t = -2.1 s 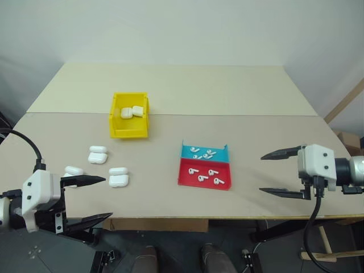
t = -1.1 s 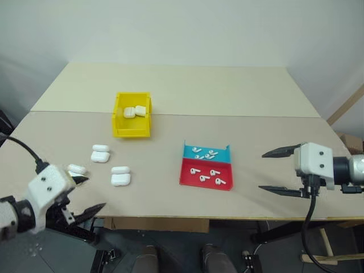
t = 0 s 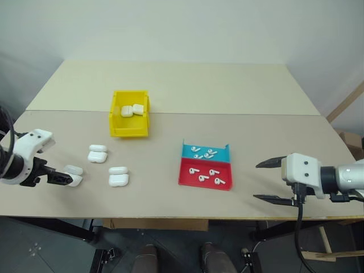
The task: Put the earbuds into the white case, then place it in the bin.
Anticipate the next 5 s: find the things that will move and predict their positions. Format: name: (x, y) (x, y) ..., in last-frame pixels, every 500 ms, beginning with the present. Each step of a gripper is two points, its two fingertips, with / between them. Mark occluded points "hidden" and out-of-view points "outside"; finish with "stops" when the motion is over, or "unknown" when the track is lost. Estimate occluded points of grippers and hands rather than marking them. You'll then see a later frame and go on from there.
white earbud charging case: (72, 176) (72, 176) (72, 176) (73, 175) (84, 174) (110, 177) (136, 179) (149, 182) (151, 182) stops
left gripper: (59, 173)/(73, 180) (63, 176)/(81, 182) (64, 178)/(86, 182) (64, 178)/(85, 181) (76, 175)/(94, 182) (108, 172)/(121, 186) (140, 169)/(147, 191) (156, 169)/(160, 196) (158, 169)/(163, 196) stops
right gripper: (255, 167)/(253, 195) (255, 167)/(252, 195) (255, 167)/(252, 196) (256, 167)/(252, 195) (252, 167)/(248, 193) (240, 167)/(237, 189) (229, 168)/(226, 185) (220, 171)/(218, 185) (218, 173)/(217, 187) stops

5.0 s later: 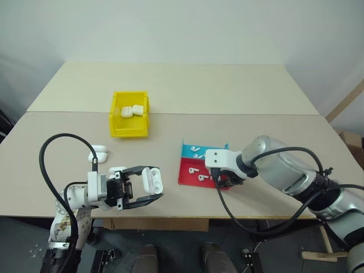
white earbud charging case: (152, 180) (152, 181) (154, 176) (156, 169) (162, 167) (165, 167) (168, 167) (169, 167) (170, 169) (162, 176) (152, 185)
white earbud: hidden hidden hidden (204, 125) (191, 131) (179, 144) (171, 155) (171, 158) (173, 161) (166, 170) (155, 179)
left gripper: (159, 167)/(163, 194) (159, 168)/(163, 195) (161, 163)/(166, 189) (163, 156)/(169, 183) (168, 154)/(174, 183) (169, 154)/(176, 183) (171, 154)/(178, 184) (173, 154)/(180, 184) (175, 156)/(181, 186) (169, 164)/(172, 193) (159, 173)/(161, 201)
right gripper: (217, 176)/(218, 187) (217, 179)/(217, 184) (210, 153)/(209, 160) (202, 120)/(198, 130) (189, 125)/(185, 136) (175, 138)/(174, 150) (167, 149)/(166, 162) (167, 152)/(166, 164) (170, 143)/(169, 170) (186, 128)/(184, 160) (207, 120)/(204, 144)

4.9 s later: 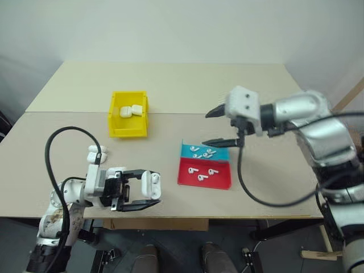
white earbud charging case: (151, 185) (153, 186) (155, 186) (155, 186) (156, 185) stops
white earbud: (155, 179) (156, 180) (158, 179) (158, 179) (159, 179) stops
left gripper: (159, 173)/(161, 201) (160, 174)/(163, 201) (161, 173)/(164, 200) (162, 173)/(166, 200) (162, 173)/(167, 200) stops
right gripper: (205, 117)/(202, 143) (215, 134)/(212, 149) (212, 140)/(212, 153) (210, 141)/(213, 154) (210, 141)/(213, 154) (207, 143)/(218, 154) (201, 144)/(213, 155) (202, 146)/(213, 155) (204, 147)/(210, 153) (204, 143)/(209, 148) (204, 139)/(208, 143)

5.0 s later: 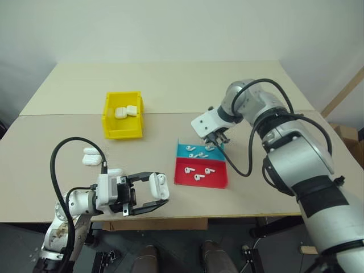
white earbud charging case: (159, 186) (159, 186) (159, 185) (159, 185) (158, 185) (159, 185) (159, 185) (159, 185) (159, 185) (161, 184) (166, 175)
white earbud: (162, 180) (162, 179) (162, 179) (161, 179) (161, 179) (162, 179) (162, 179) (162, 179) (162, 179) (163, 178) (169, 169)
white earbud: (210, 148) (210, 148) (209, 148) hidden hidden hidden hidden hidden hidden hidden (210, 104)
left gripper: (164, 173)/(169, 200) (164, 173)/(169, 199) (164, 173)/(169, 199) (164, 173)/(169, 199) (163, 173)/(168, 199) (164, 173)/(169, 198) (164, 173)/(169, 198) (164, 173)/(169, 199) (164, 173)/(169, 199) (165, 172)/(170, 198) (171, 163)/(176, 191)
right gripper: (204, 139)/(208, 143) (203, 140)/(207, 147) (202, 142)/(207, 151) (204, 144)/(208, 152) (204, 144)/(208, 152) (205, 146)/(207, 151) (205, 146)/(207, 151) (205, 146)/(207, 151) (205, 146)/(207, 151) (205, 136)/(206, 141) (208, 100)/(207, 109)

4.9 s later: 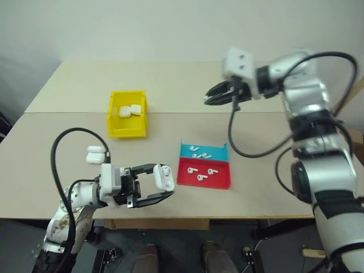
white earbud charging case: (164, 177) (176, 167) (179, 160) (182, 155) (182, 155) (183, 155) (184, 155) (183, 154) (184, 150) (189, 144) (191, 144)
white earbud: (166, 171) (180, 160) (182, 154) (185, 150) (186, 148) (187, 148) (187, 148) (187, 148) (186, 145) (191, 139) (194, 139)
white earbud: (206, 98) (222, 127) (206, 135) (192, 143) (188, 151) (187, 155) (187, 157) (188, 160) (188, 157) (193, 151) (195, 150)
left gripper: (168, 165)/(174, 192) (179, 154)/(185, 184) (181, 147)/(187, 177) (183, 143)/(191, 171) (184, 142)/(192, 171) (184, 143)/(193, 171) (185, 142)/(193, 171) (184, 141)/(193, 170) (184, 139)/(192, 166) (190, 132)/(196, 160) (192, 132)/(198, 160)
right gripper: (205, 95)/(204, 103) (220, 122)/(218, 133) (203, 130)/(201, 140) (191, 139)/(188, 149) (187, 147)/(184, 157) (187, 151)/(183, 160) (189, 153)/(185, 163) (193, 156)/(189, 170) (203, 139)/(203, 155) (182, 126)/(181, 135) (173, 129)/(173, 135)

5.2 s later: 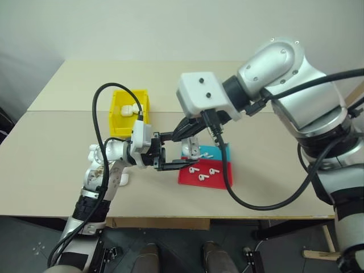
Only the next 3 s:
white earbud charging case: (191, 145) (190, 141) (169, 111) (130, 74) (131, 101) (137, 121) (135, 122)
left gripper: (192, 134)/(198, 161) (190, 129)/(197, 155) (165, 104)/(177, 122) (122, 74)/(141, 79) (120, 98)/(140, 102) (122, 102)/(149, 106) (152, 120)/(169, 139)
right gripper: (173, 135)/(172, 140) (185, 112)/(184, 116) (201, 92)/(200, 95) (227, 117)/(226, 120) (233, 121)/(231, 123) (234, 129)/(233, 131) (244, 158)/(243, 160)

